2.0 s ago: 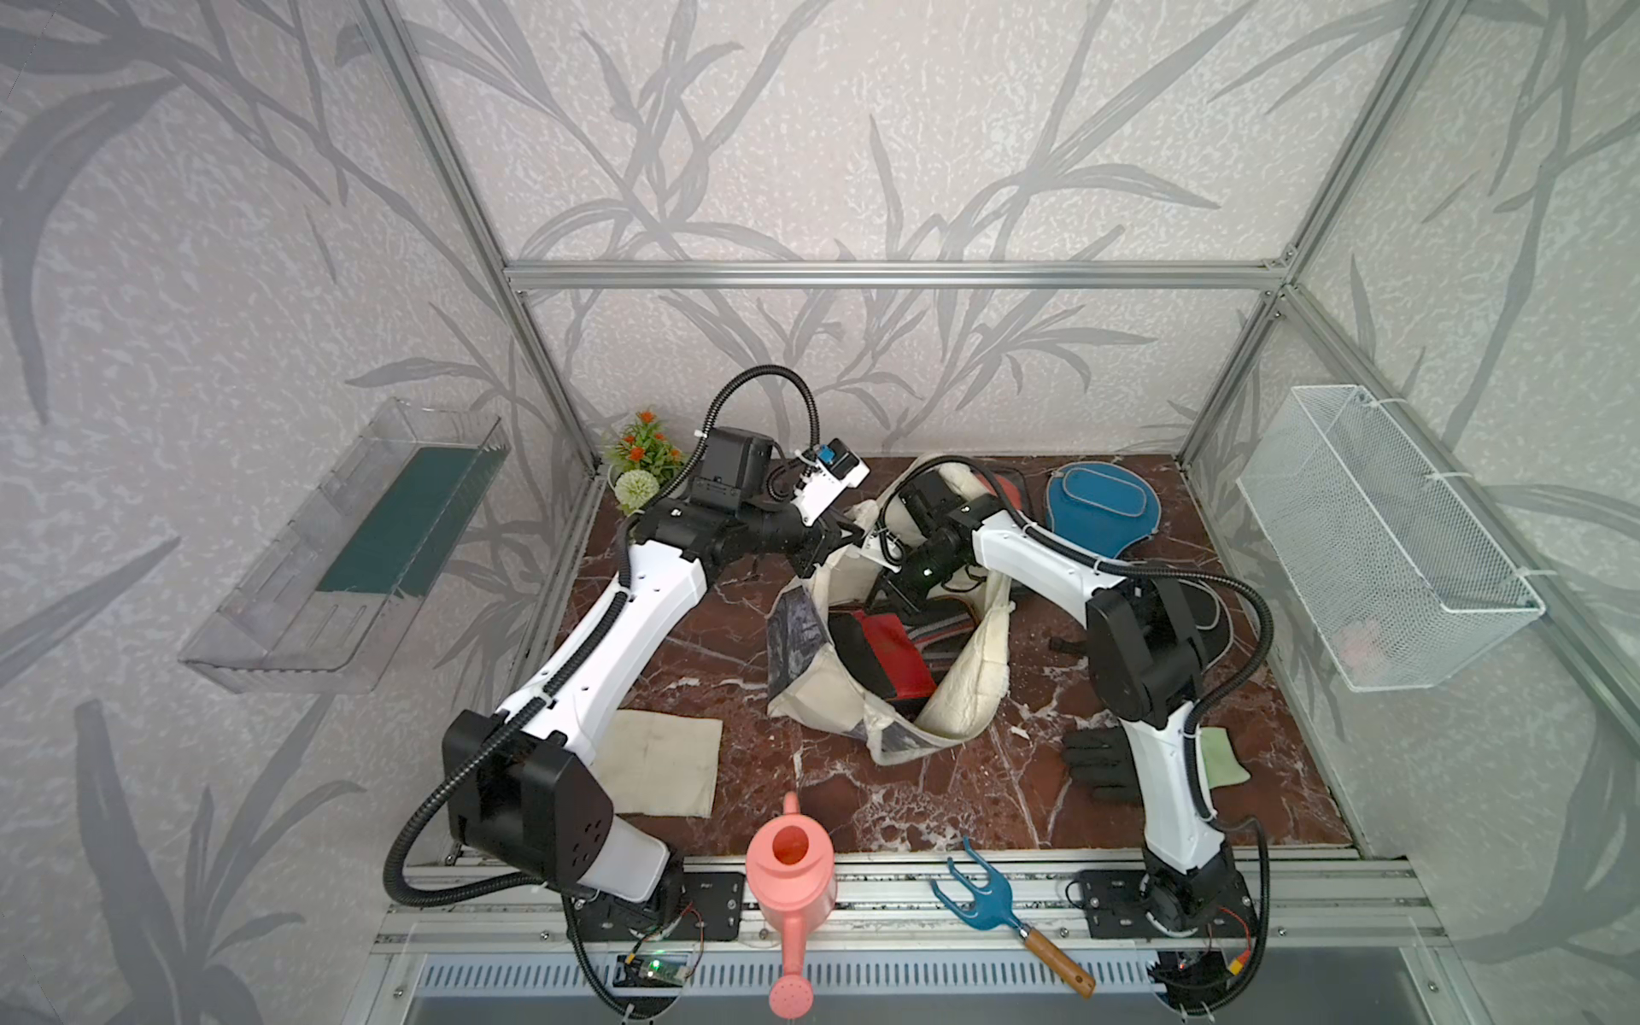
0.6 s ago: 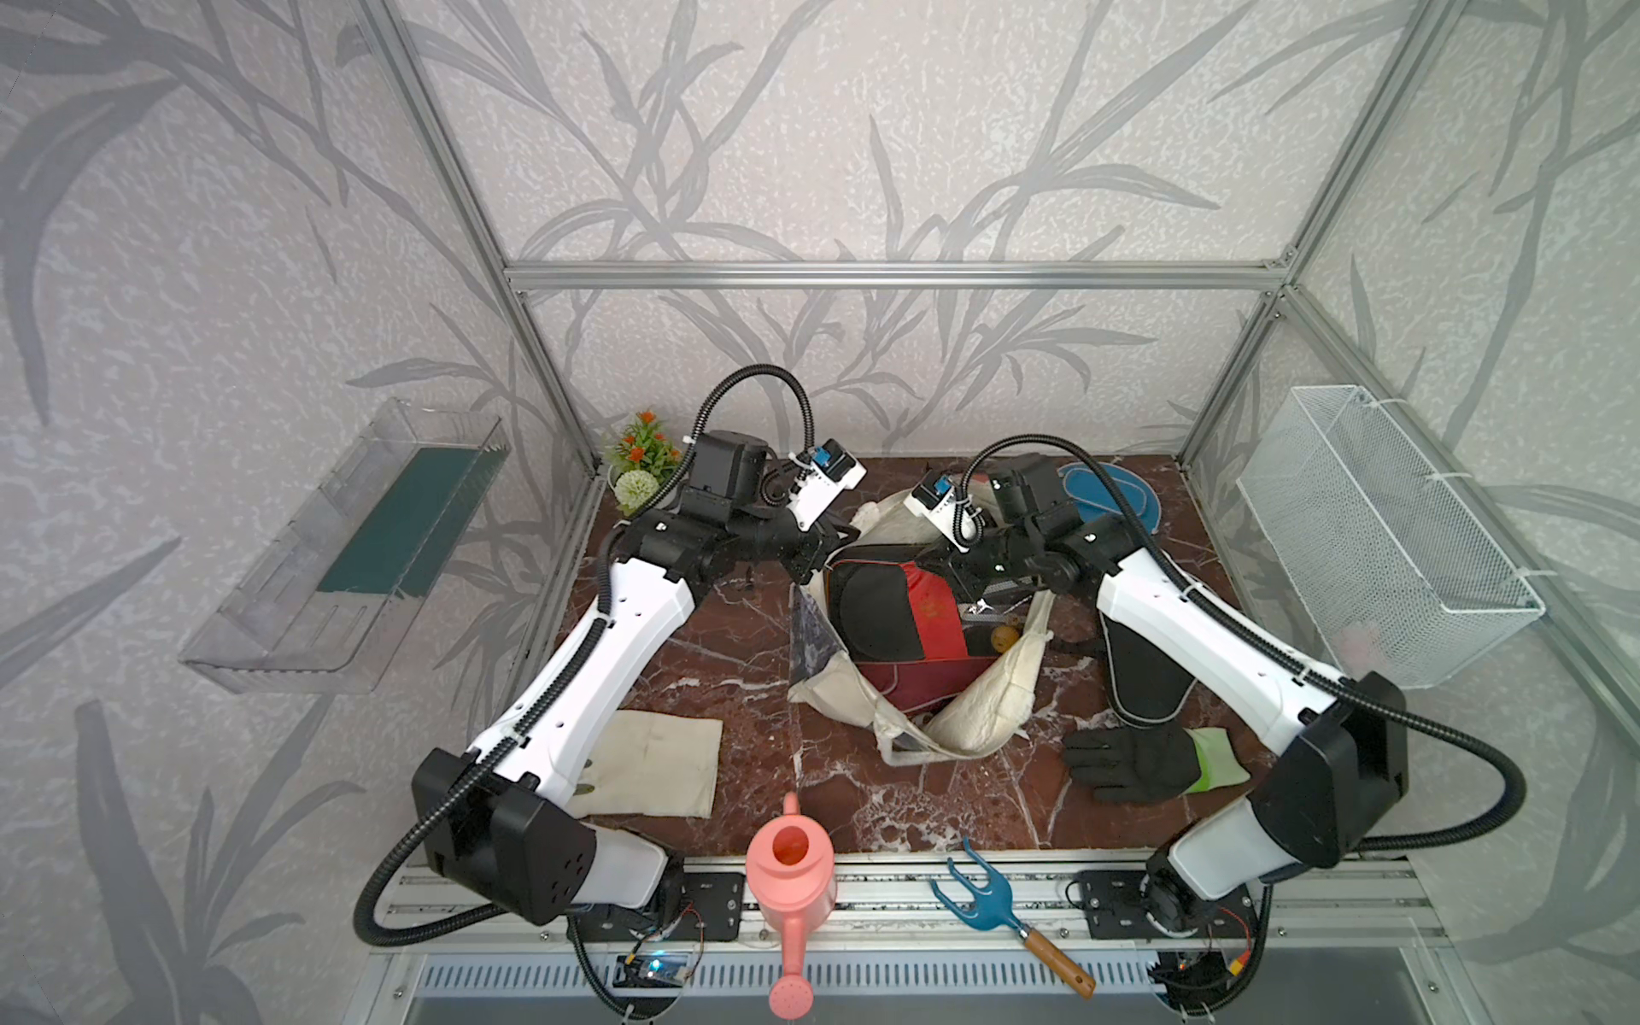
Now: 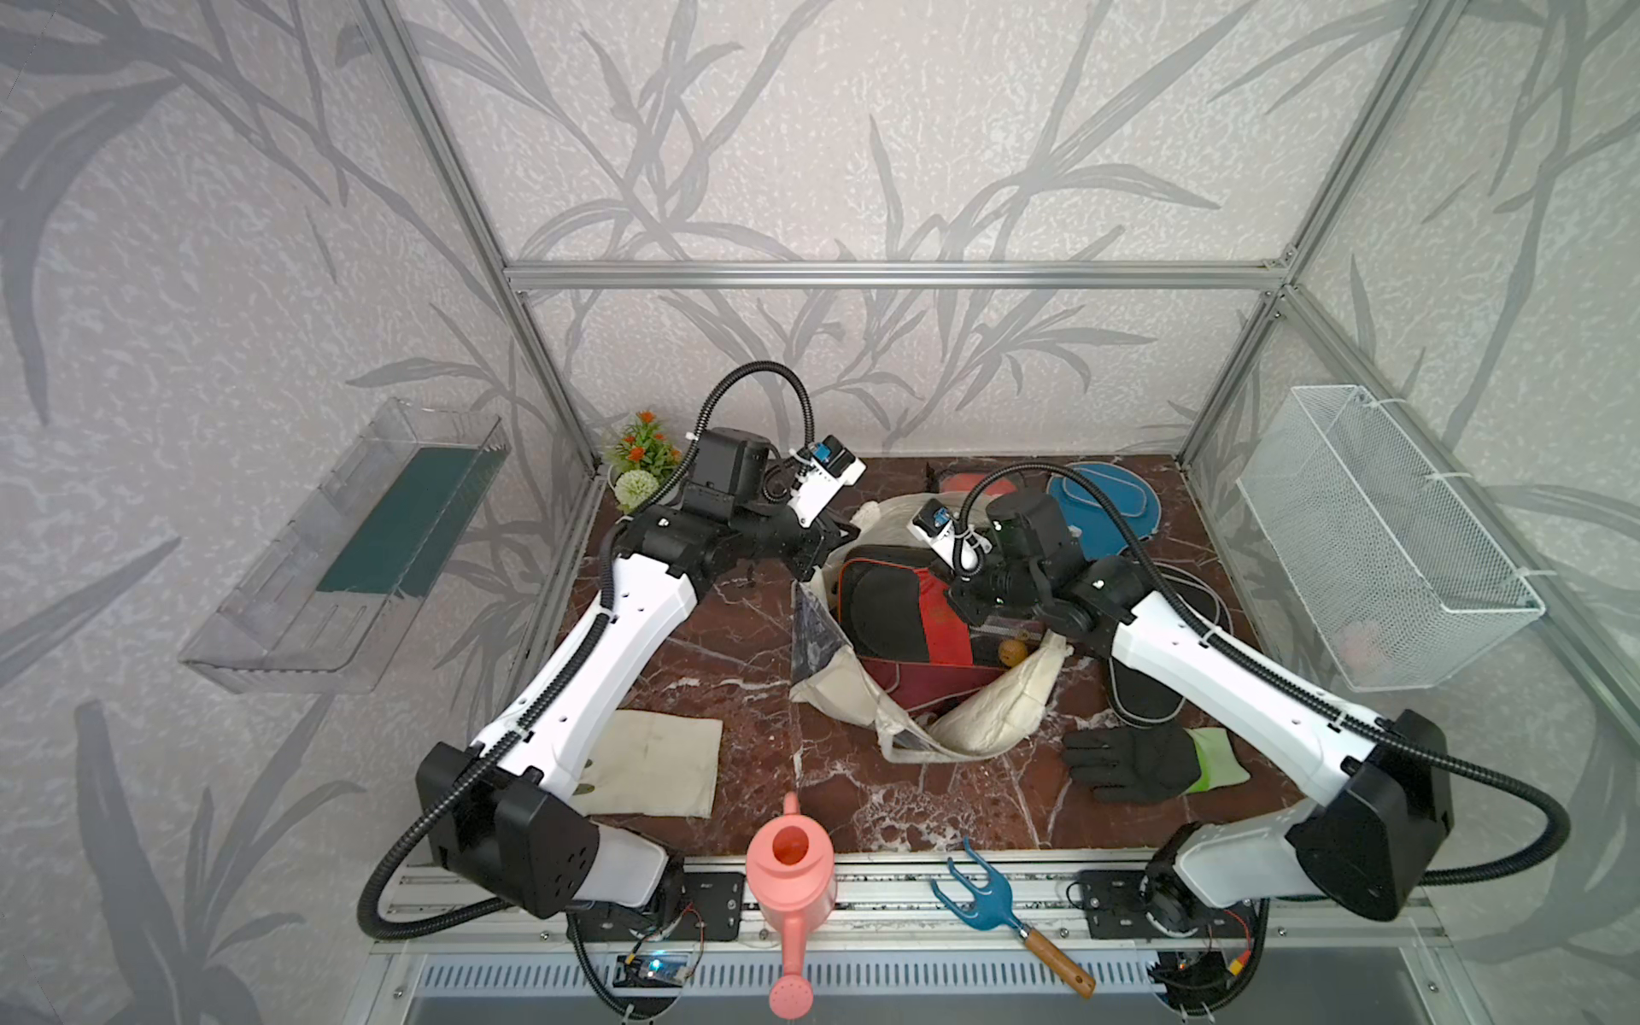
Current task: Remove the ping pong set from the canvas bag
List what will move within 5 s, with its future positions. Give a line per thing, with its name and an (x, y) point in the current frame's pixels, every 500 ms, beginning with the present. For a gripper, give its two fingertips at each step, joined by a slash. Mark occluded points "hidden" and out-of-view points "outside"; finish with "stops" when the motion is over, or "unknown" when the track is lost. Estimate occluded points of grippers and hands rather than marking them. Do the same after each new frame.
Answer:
black and red ping pong set: (935, 618) (938, 615) (936, 615) (932, 620) (929, 634) (946, 610) (971, 526) (957, 458) (911, 422) (891, 403) (880, 397)
left gripper: (861, 528)/(856, 536) (864, 528)/(858, 536) (864, 530)/(858, 538) (865, 534)/(859, 542) (866, 536)/(861, 543) (855, 528)/(850, 537) (829, 484)/(821, 504) (823, 446)/(814, 476) (839, 432)/(833, 466) (854, 424)/(846, 457) (860, 416)/(854, 438)
right gripper: (946, 592)/(953, 602) (948, 569)/(956, 579) (944, 577)/(952, 587) (940, 586)/(949, 595) (947, 593)/(957, 601) (972, 578)/(979, 587) (1015, 509)/(1019, 519) (1009, 449)/(1012, 459) (955, 420)/(957, 430) (933, 406)/(936, 417) (929, 402)/(932, 413)

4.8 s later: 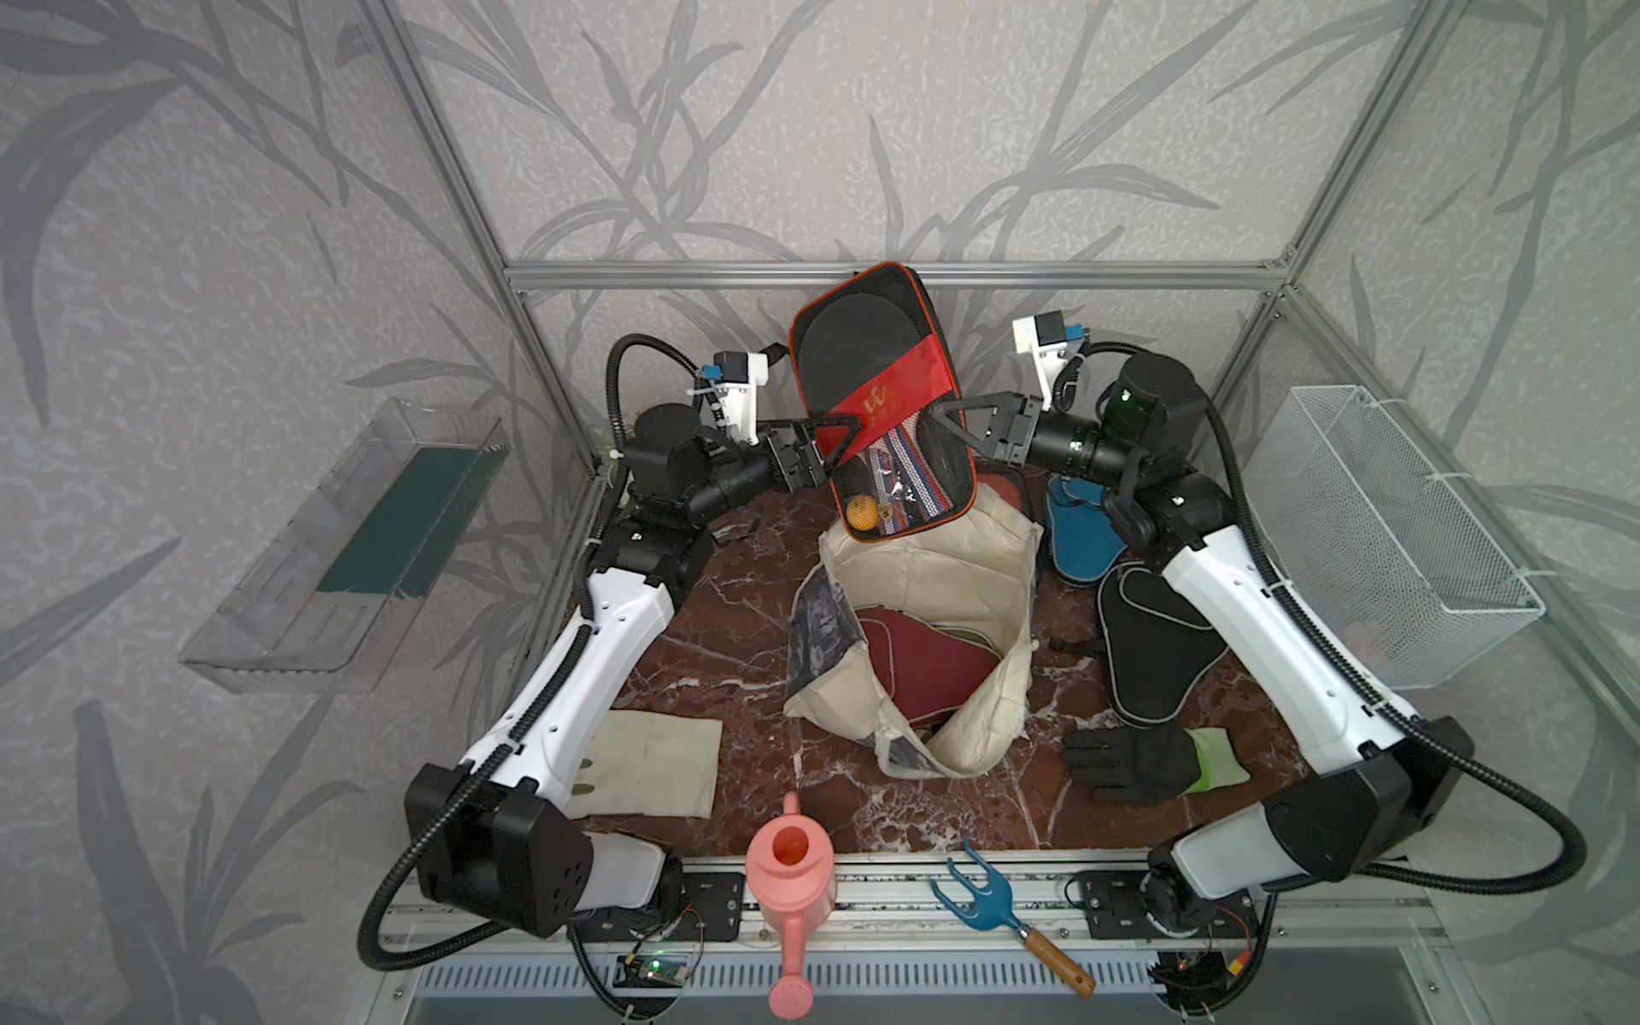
black and red ping pong set: (881, 400) (879, 392) (877, 415) (820, 390) (761, 409) (775, 473) (810, 510) (843, 516) (864, 515) (874, 517) (878, 529)
left gripper: (858, 418)/(851, 446) (864, 413)/(858, 425) (853, 413)/(850, 424) (798, 373)/(795, 384) (744, 385)/(742, 396) (764, 443)/(762, 452) (800, 477)/(798, 485) (838, 486)/(835, 494) (860, 489)/(857, 496) (875, 489)/(872, 497) (868, 491)/(861, 510)
right gripper: (930, 405)/(933, 415) (928, 397)/(930, 410) (935, 432)/(944, 454) (966, 439)/(981, 468) (935, 485)/(961, 507) (917, 503)/(941, 518) (921, 547)/(934, 556) stops

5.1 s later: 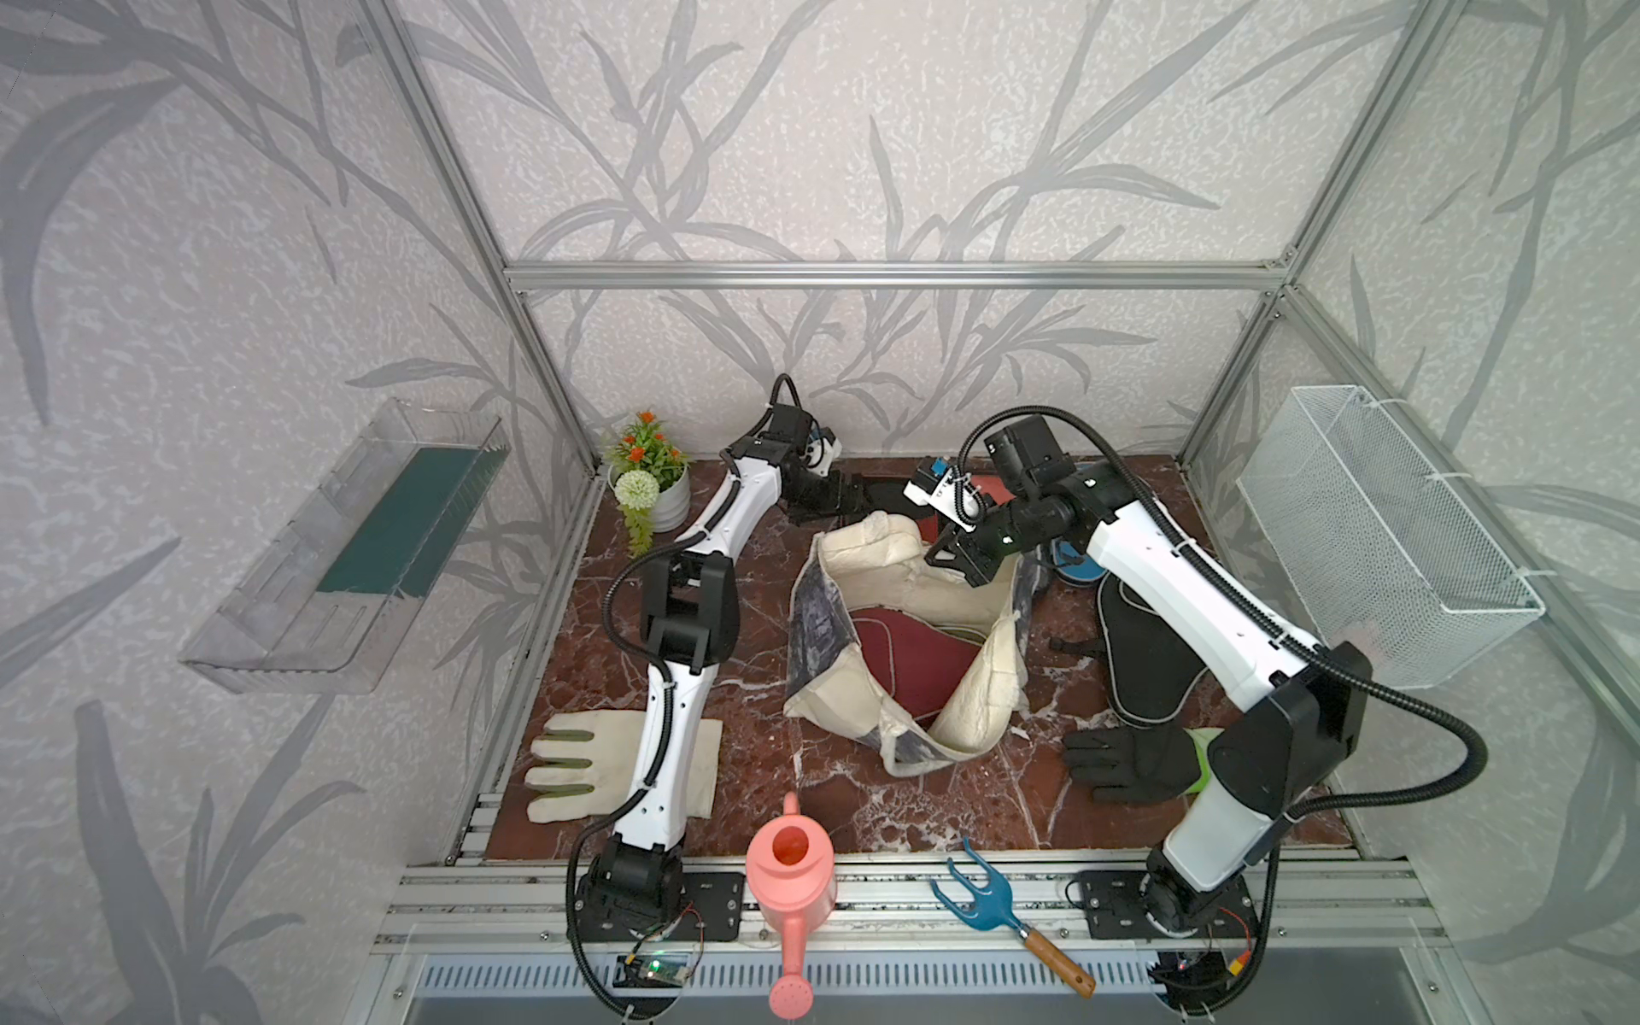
cream canvas bag: (910, 641) (912, 640) (917, 638) (914, 638) (913, 645) (912, 649) (912, 642) (918, 635) (925, 635) (944, 631) (947, 633)
maroon paddle case: (915, 664) (915, 664) (915, 664) (915, 664) (915, 664) (914, 664) (913, 664) (909, 660) (912, 658) (929, 652) (940, 622)
left gripper: (864, 492)/(856, 515) (864, 420)/(858, 441) (881, 521)/(866, 542) (877, 523)/(870, 533) (880, 523)/(874, 531) (885, 524)/(880, 532) (896, 529)/(891, 537) (908, 539)/(903, 547) (907, 542)/(902, 550) (889, 532)/(884, 540) (870, 525)/(864, 533)
right gripper: (925, 556)/(935, 564) (929, 543)/(939, 551) (932, 518)/(943, 526) (926, 536)/(939, 546) (912, 595)/(934, 615) (904, 638)/(931, 665) (911, 638)/(932, 660) (909, 643)/(926, 659) (916, 643)/(926, 650) (941, 634)/(949, 642) (964, 604)/(969, 612)

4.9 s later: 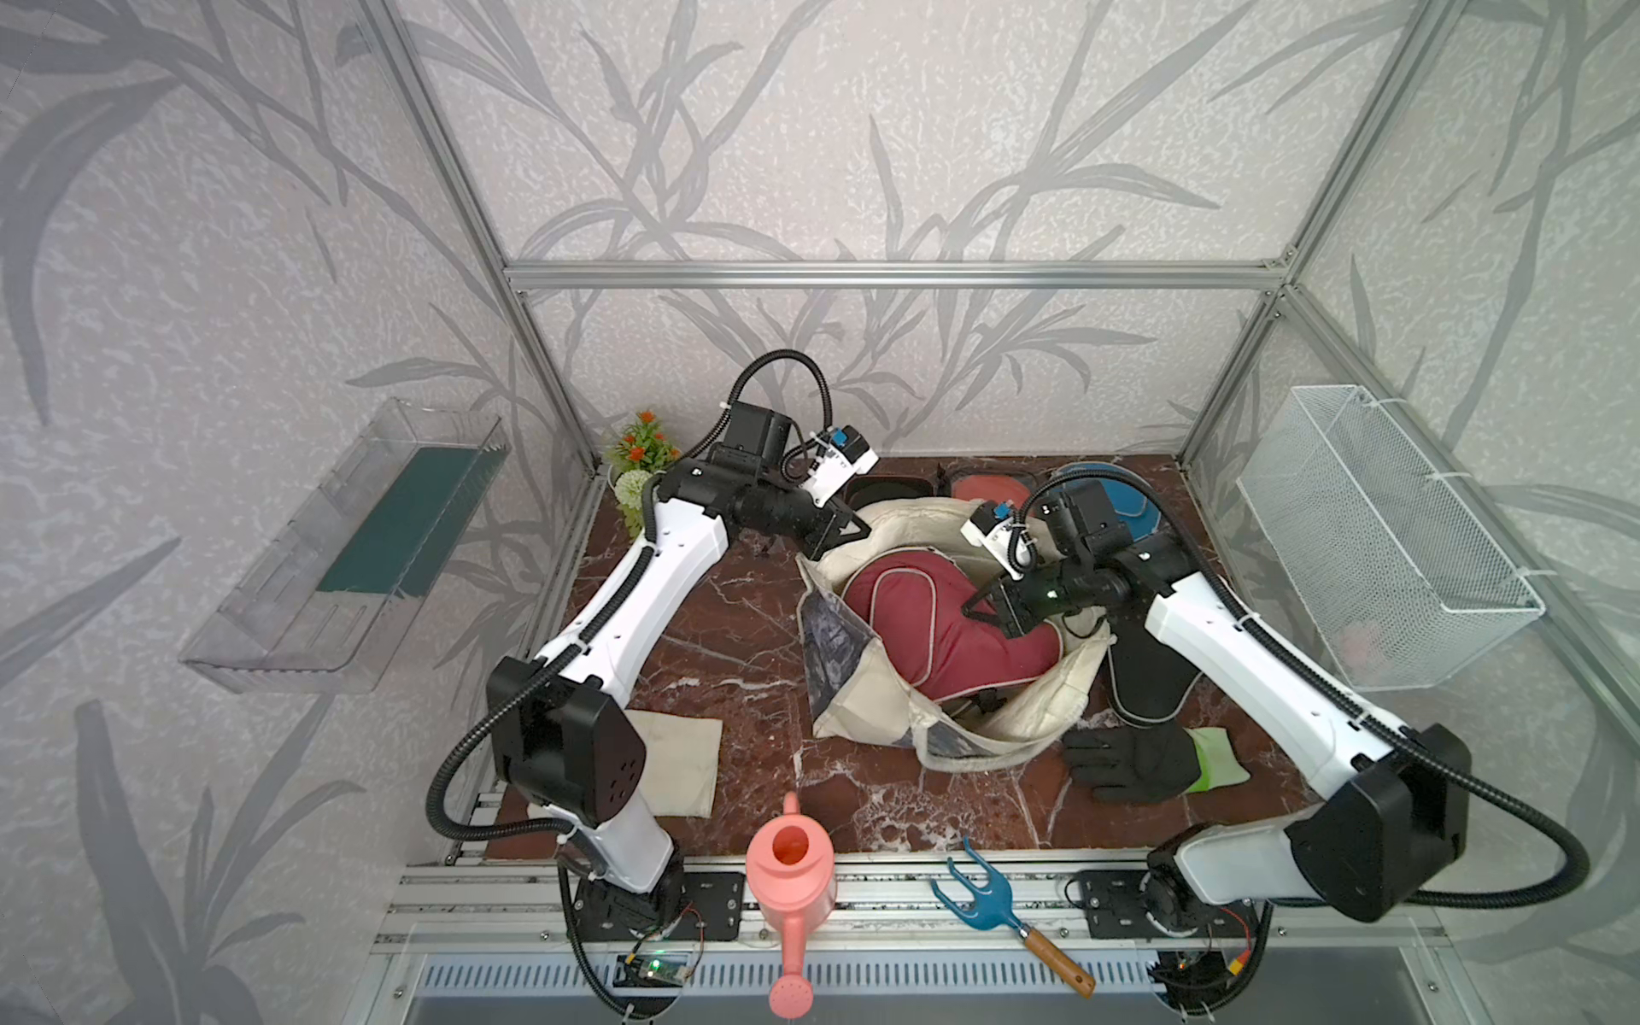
maroon paddle case: (940, 625) (938, 597) (939, 558) (940, 515) (940, 498) (939, 504) (938, 510) (940, 520) (972, 448) (926, 429) (894, 432)
left gripper: (871, 528)/(866, 536) (861, 508)/(854, 517) (866, 501)/(855, 517) (877, 498)/(861, 523) (883, 500)/(867, 524) (885, 505)/(874, 521) (886, 510)/(881, 518) (881, 507)/(879, 515) (826, 457)/(812, 487) (898, 473)/(889, 502) (883, 447)/(878, 464)
right gripper: (963, 607)/(969, 615) (968, 583)/(971, 591) (973, 549)/(975, 558) (979, 512)/(981, 522) (983, 496)/(986, 507) (987, 498)/(990, 511) (991, 500)/(994, 515) (961, 518)/(963, 525) (995, 441)/(998, 451) (949, 427)/(952, 438) (924, 435)/(929, 452)

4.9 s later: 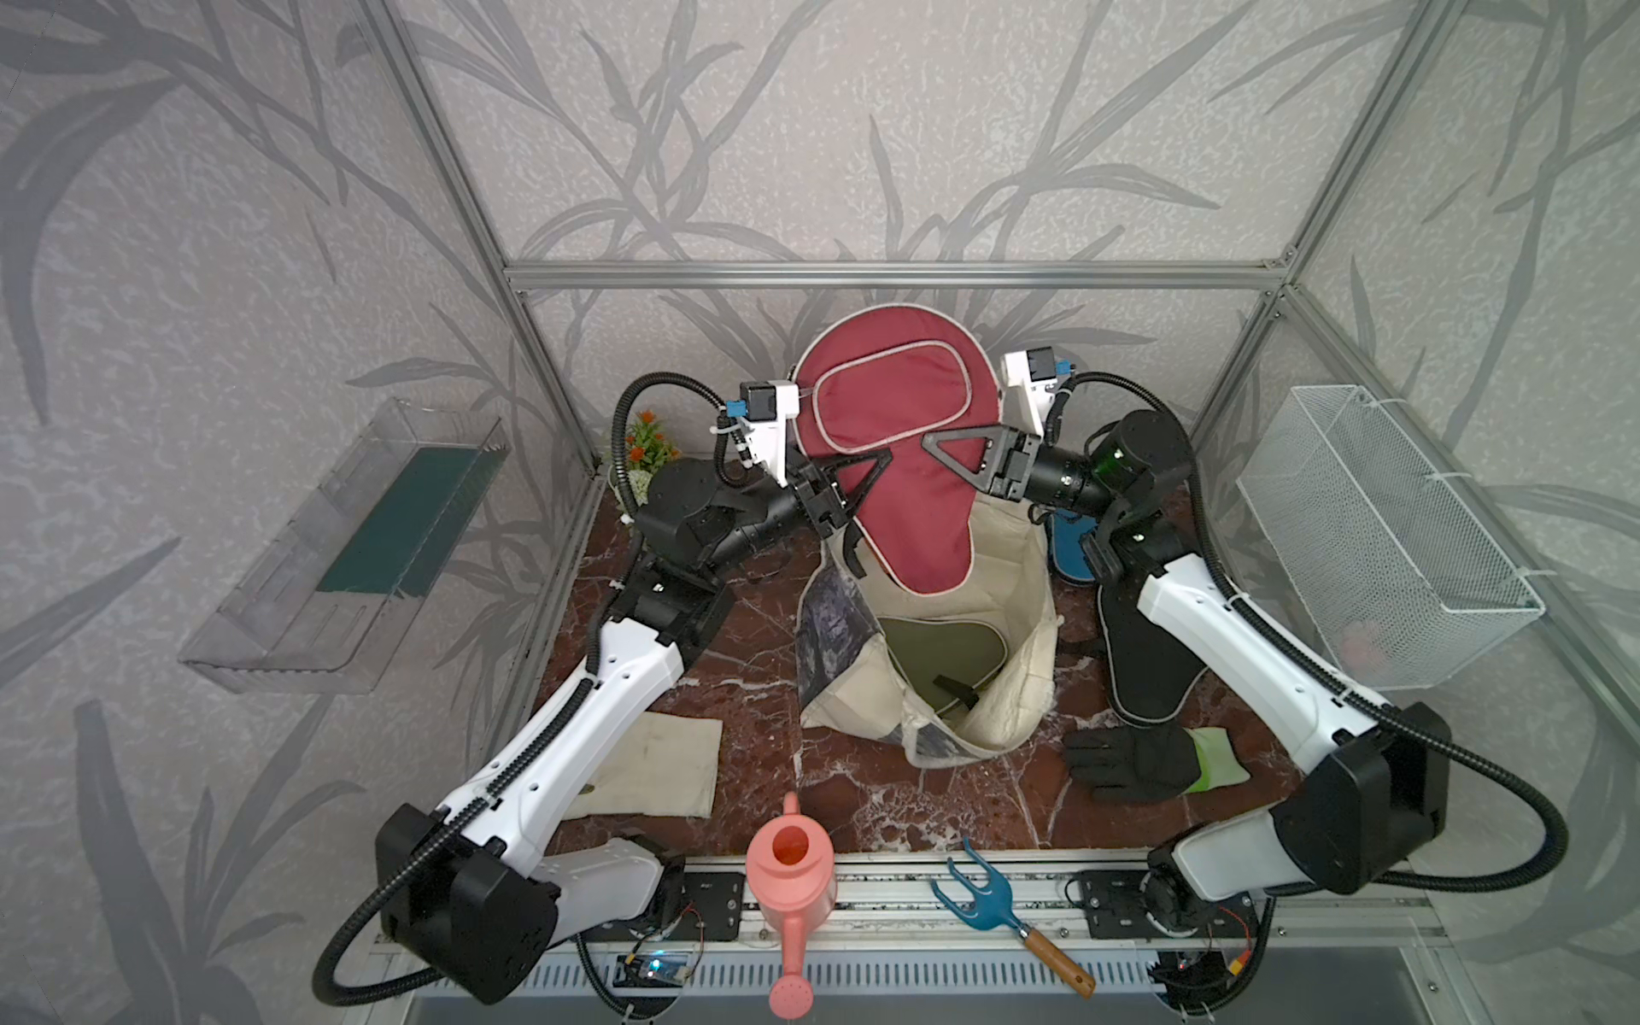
maroon paddle case: (899, 438) (856, 392) (738, 389) (792, 466) (811, 483) (817, 497) (807, 514) stops
left gripper: (889, 451)/(884, 469) (846, 420)/(840, 430) (741, 395)/(738, 405) (787, 459)/(784, 466) (810, 478)/(808, 486) (819, 488)/(816, 496) (818, 487)/(817, 507) (819, 424)/(816, 450) (855, 457)/(846, 483) (885, 509)/(875, 527) (878, 507)/(873, 517)
right gripper: (922, 436)/(928, 451) (935, 430)/(938, 459) (969, 510)/(984, 530) (981, 533)/(999, 553) (981, 537)/(999, 556) (981, 540)/(999, 558) (981, 541)/(999, 559) (990, 544)/(1008, 564) (993, 549)/(1011, 569) (970, 580)/(996, 604) (940, 627)/(974, 657)

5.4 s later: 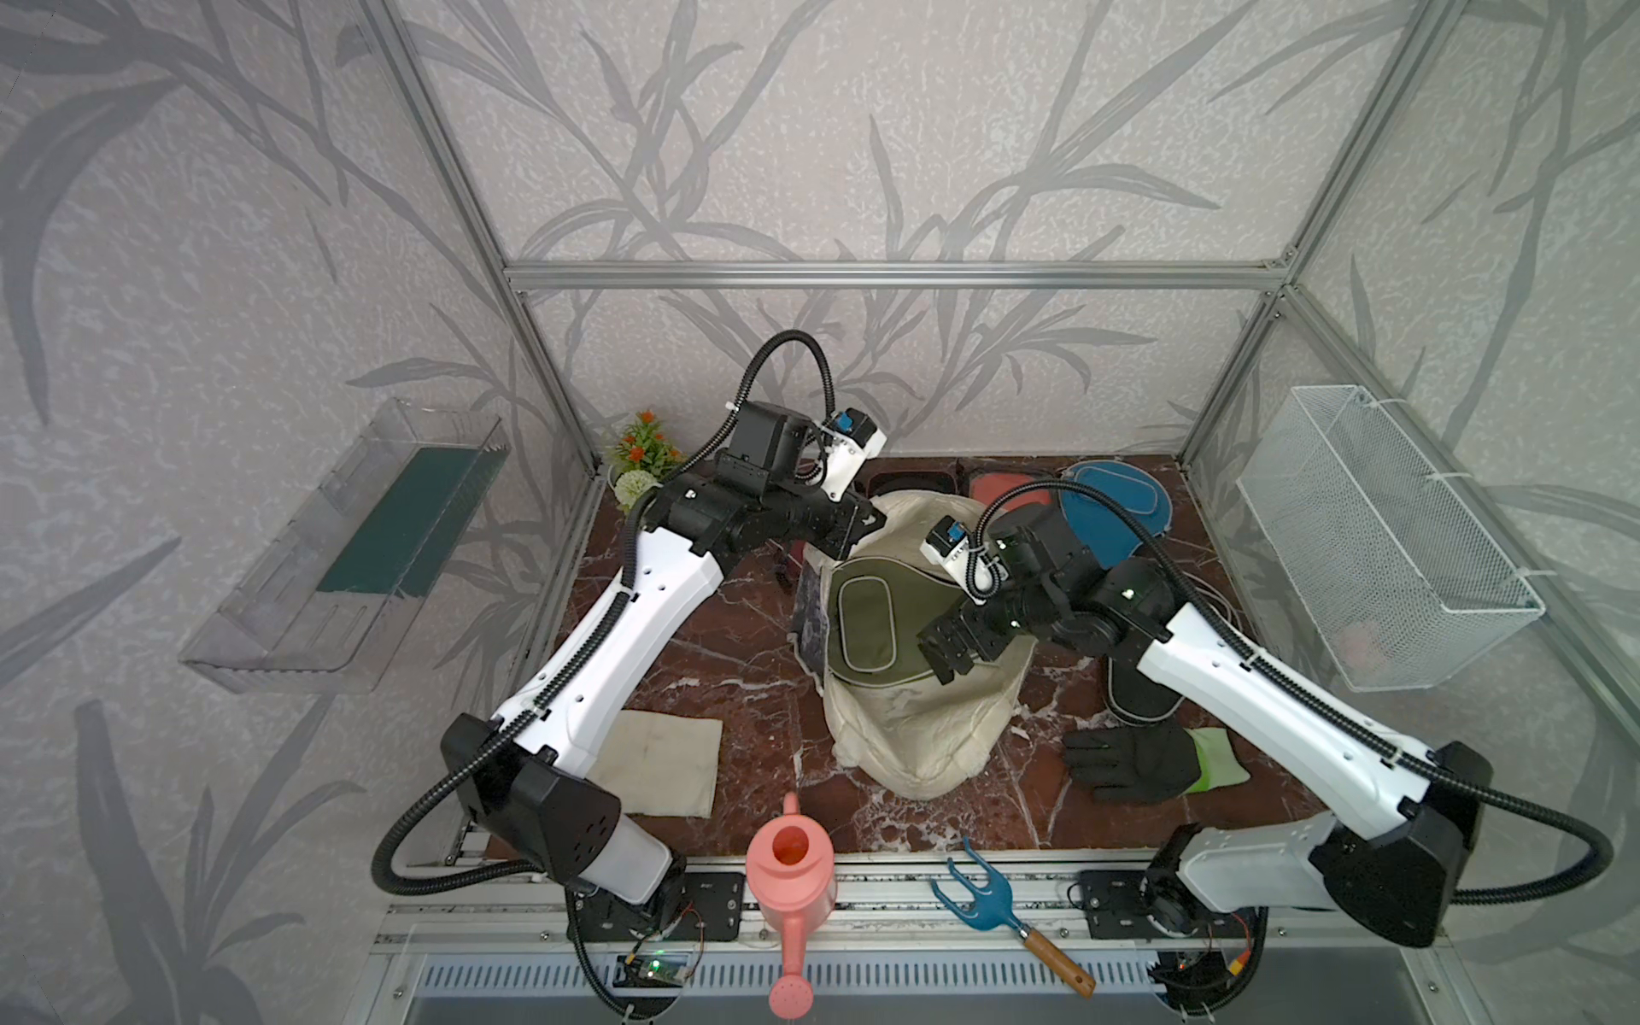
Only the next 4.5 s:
olive green paddle case: (907, 623) (916, 626) (920, 637) (919, 648) (916, 650) (922, 654) (930, 644) (939, 627) stops
left gripper: (887, 515)/(881, 523) (899, 521)/(894, 528) (907, 527)/(902, 535) (912, 534)/(907, 542) (915, 537)/(910, 545) (913, 542)/(908, 549) (905, 545)/(900, 553) stops
right gripper: (917, 646)/(946, 682) (912, 642)/(951, 685) (903, 628)/(937, 666) (894, 611)/(917, 639) (904, 612)/(924, 634) (927, 619)/(945, 640) (954, 612)/(970, 633) (970, 611)/(987, 631) stops

